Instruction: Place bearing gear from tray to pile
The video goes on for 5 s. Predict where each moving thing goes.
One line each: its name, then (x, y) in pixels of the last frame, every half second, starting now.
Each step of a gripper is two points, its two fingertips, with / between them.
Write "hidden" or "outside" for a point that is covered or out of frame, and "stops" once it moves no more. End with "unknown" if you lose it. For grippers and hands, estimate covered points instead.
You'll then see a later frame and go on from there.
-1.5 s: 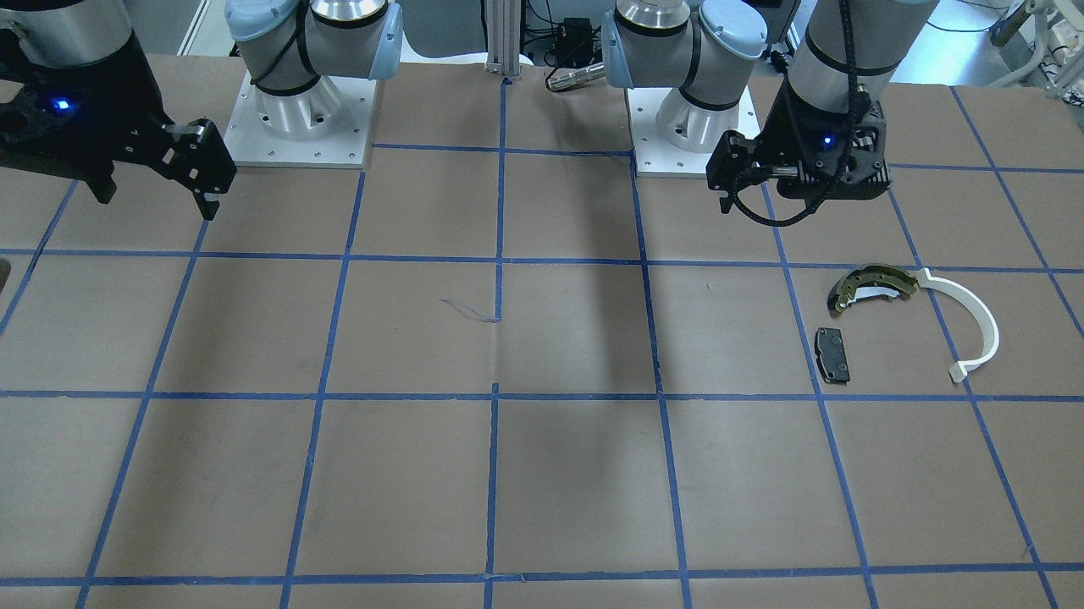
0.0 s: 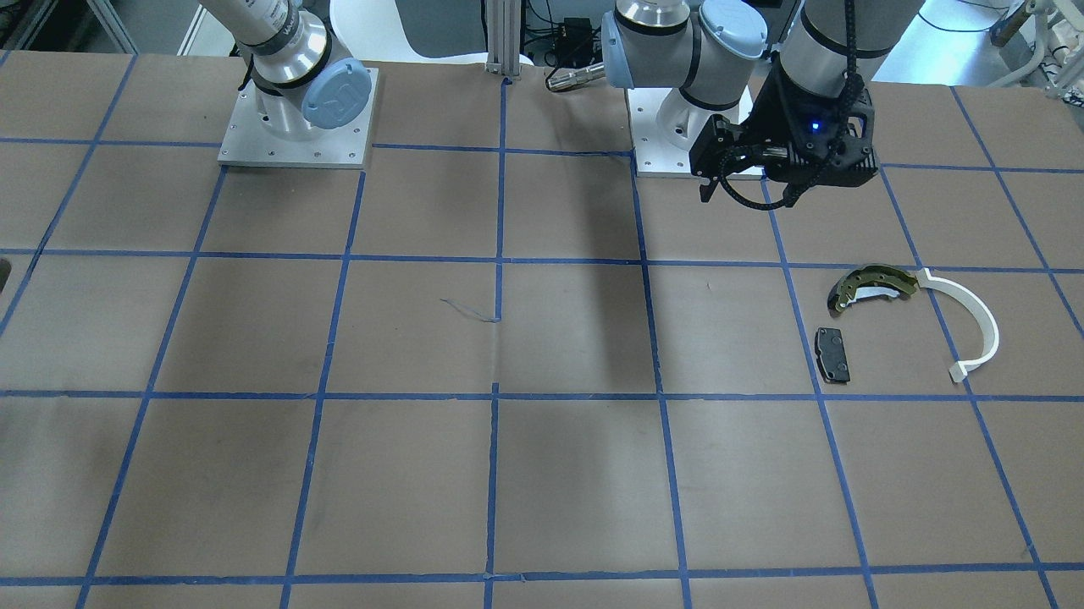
robot's left gripper: (781, 204)/(705, 199) (780, 203)/(705, 198) (780, 202)/(704, 197) (785, 201)/(710, 198) (786, 200)/(711, 197) (786, 201)/(711, 198) (787, 201)/(713, 199) (788, 202)/(714, 200) (789, 202)/(715, 200) (803, 201)/(728, 201) (803, 204)/(728, 204)
robot's right gripper: outside outside outside outside outside outside outside outside (31, 333)/(9, 335) (264, 360)/(244, 359) (450, 369)/(433, 368)

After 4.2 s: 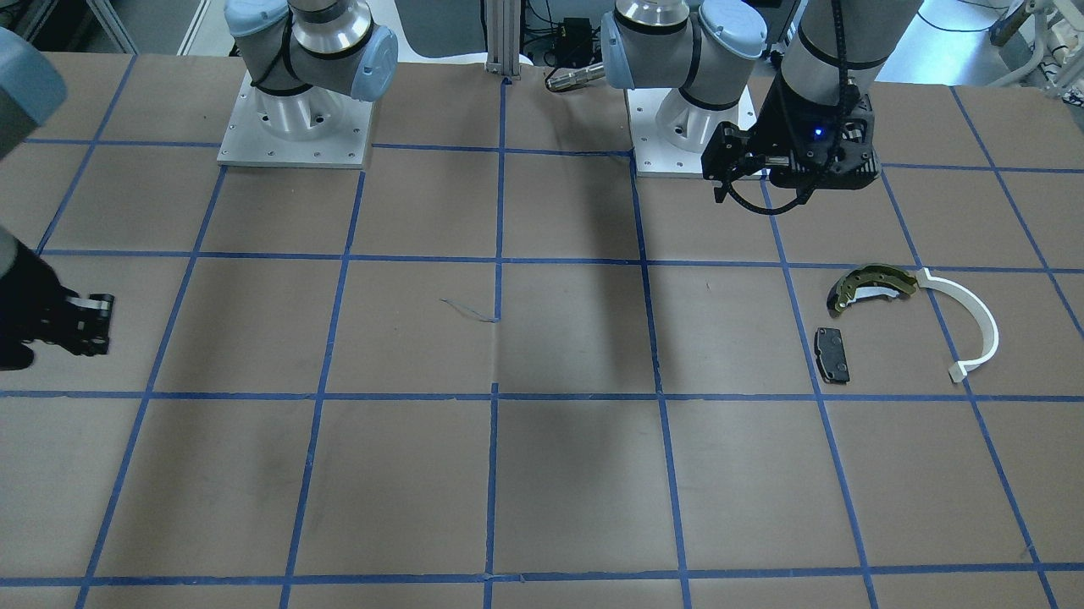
robot's left gripper: (795, 201)/(720, 200) (803, 202)/(728, 202) (800, 204)/(725, 204) (784, 206)/(710, 203) (779, 222)/(707, 220) (735, 268)/(665, 264) (644, 315)/(578, 306) (590, 348)/(529, 337) (566, 366)/(509, 354) (558, 372)/(503, 359) (553, 370)/(501, 357)
robot's right gripper: (111, 348)/(90, 349) (336, 365)/(317, 364) (489, 365)/(472, 365) (532, 353)/(516, 353) (533, 362)/(479, 361) (389, 376)/(320, 373) (196, 331)/(116, 332) (6, 288)/outside outside outside outside

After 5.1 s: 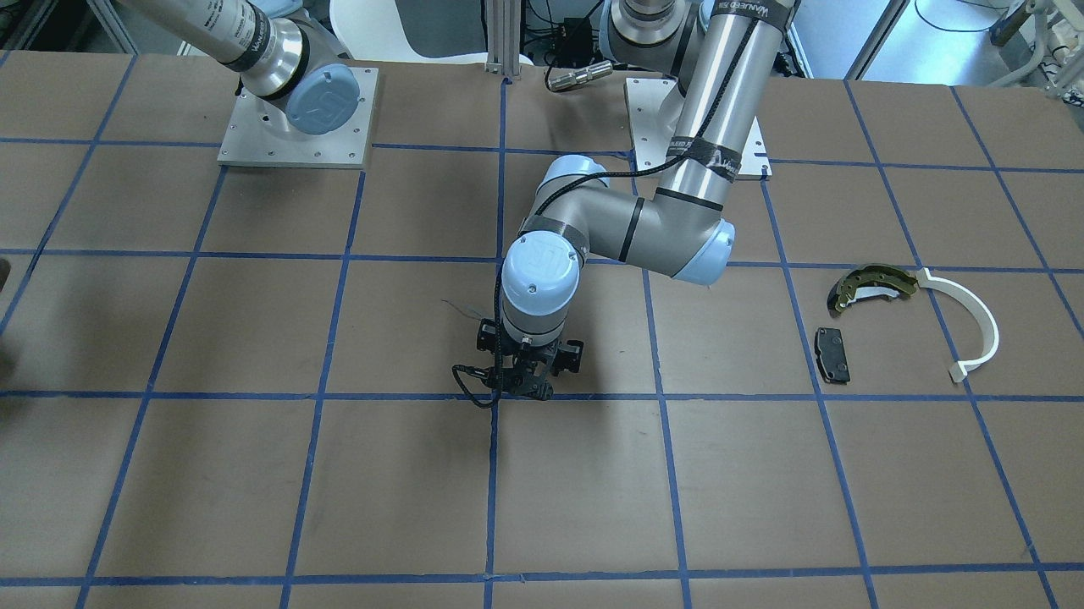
robot's left gripper: (552, 369)/(501, 356) (549, 365)/(507, 354) (541, 363)/(524, 358) (614, 372)/(594, 366) (798, 373)/(775, 369) (918, 362)/(895, 359) (925, 368)/(905, 365) (900, 351)/(881, 348) (895, 341)/(877, 337) (881, 347)/(864, 343) (883, 349)/(862, 344)
robot's right gripper: outside outside outside outside outside (260, 397)/(243, 394) (483, 389)/(467, 384) (545, 382)/(530, 377) (533, 398)/(471, 381) (400, 346)/(324, 334) (305, 253)/(218, 247)

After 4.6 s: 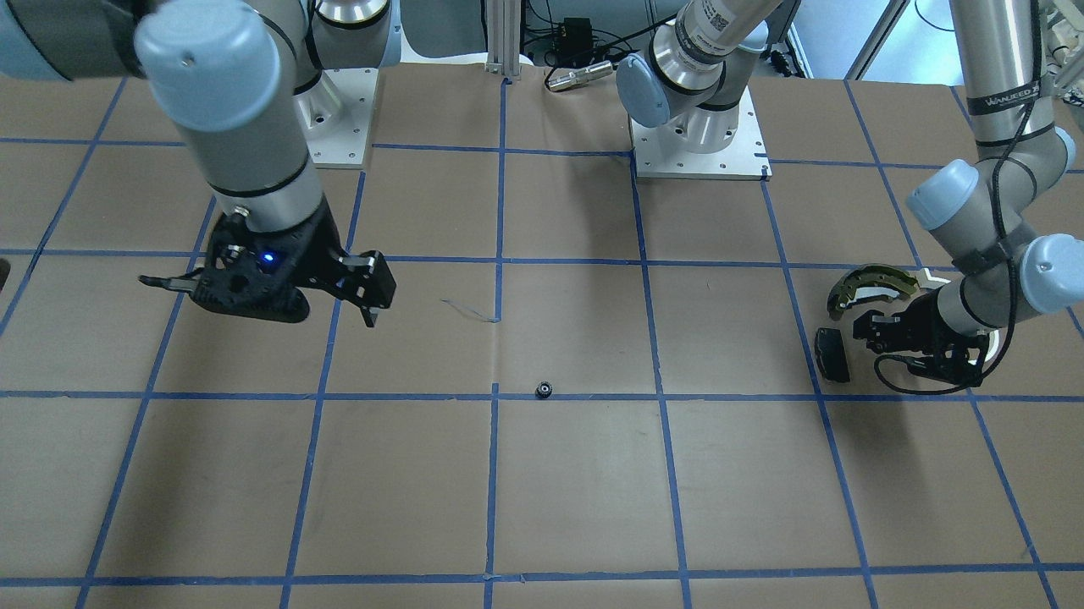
robot's left gripper: (880, 348)/(863, 344) (887, 350)/(859, 343) (914, 357)/(863, 346) (877, 389)/(813, 379) (710, 389)/(643, 377) (607, 390)/(545, 373) (577, 394)/(519, 374) (571, 401)/(518, 383) (566, 400)/(520, 385) (555, 393)/(536, 386) (568, 392)/(550, 387)
robot's right gripper: (377, 327)/(299, 316) (300, 244)/(211, 238) (274, 239)/(179, 231) (280, 245)/(185, 236) (289, 245)/(198, 232) stops

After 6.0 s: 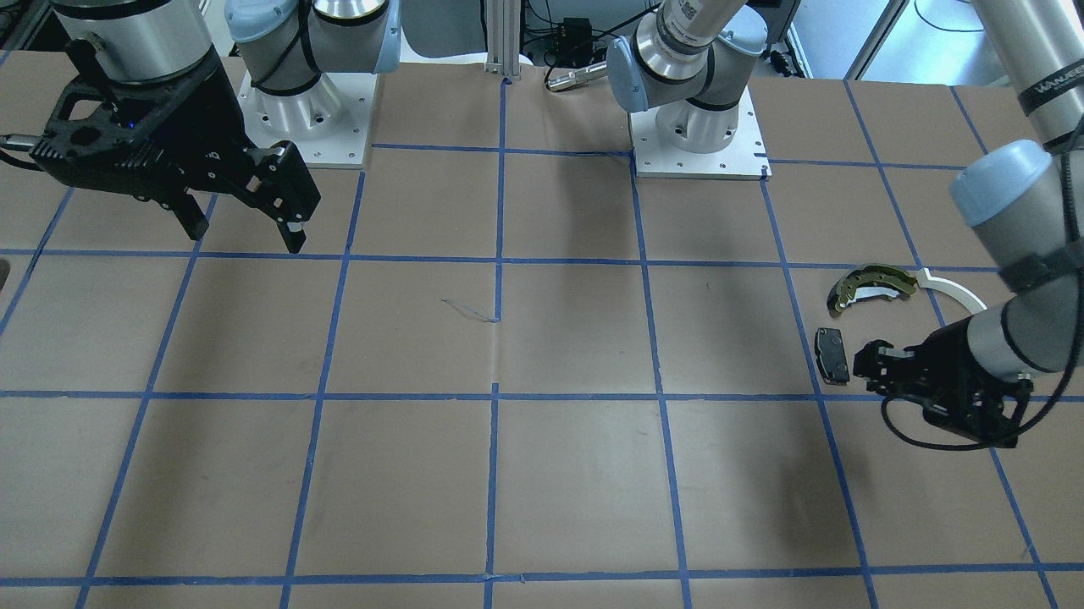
robot's left gripper: (876, 393)/(857, 385) (916, 361)/(900, 353) (920, 353)/(906, 346) (908, 357)/(894, 351) (905, 356)/(892, 350) (900, 354)/(886, 347) (892, 351)/(878, 343) (909, 343)/(893, 335) (950, 344)/(921, 337) (978, 323)/(909, 319) (881, 272)/(803, 272)

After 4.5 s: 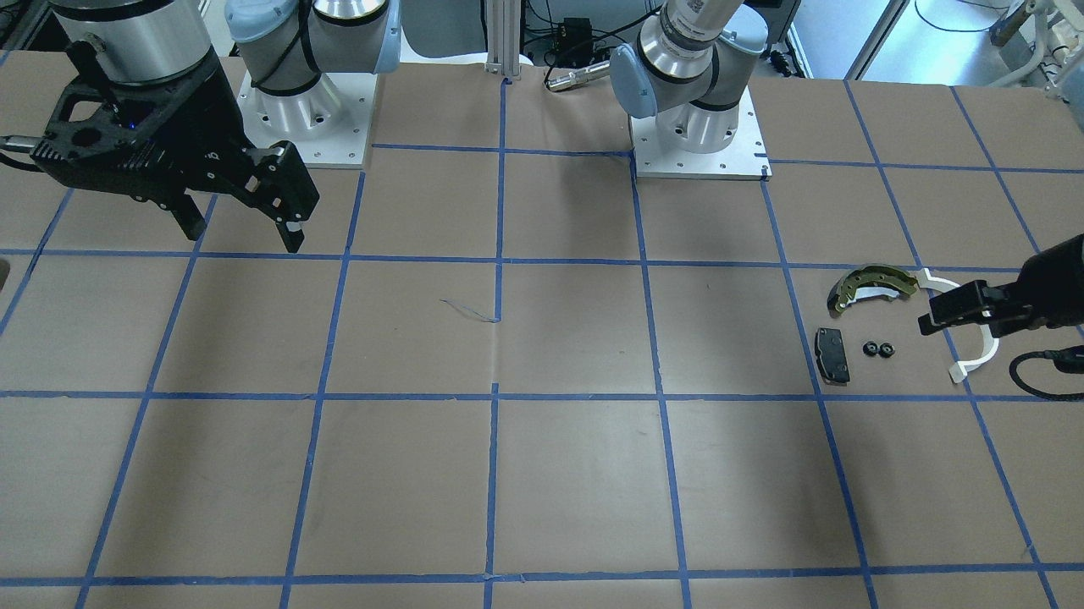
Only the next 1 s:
robot's left gripper: (982, 326)/(914, 323) (894, 276)/(816, 275) (782, 253)/(701, 251)

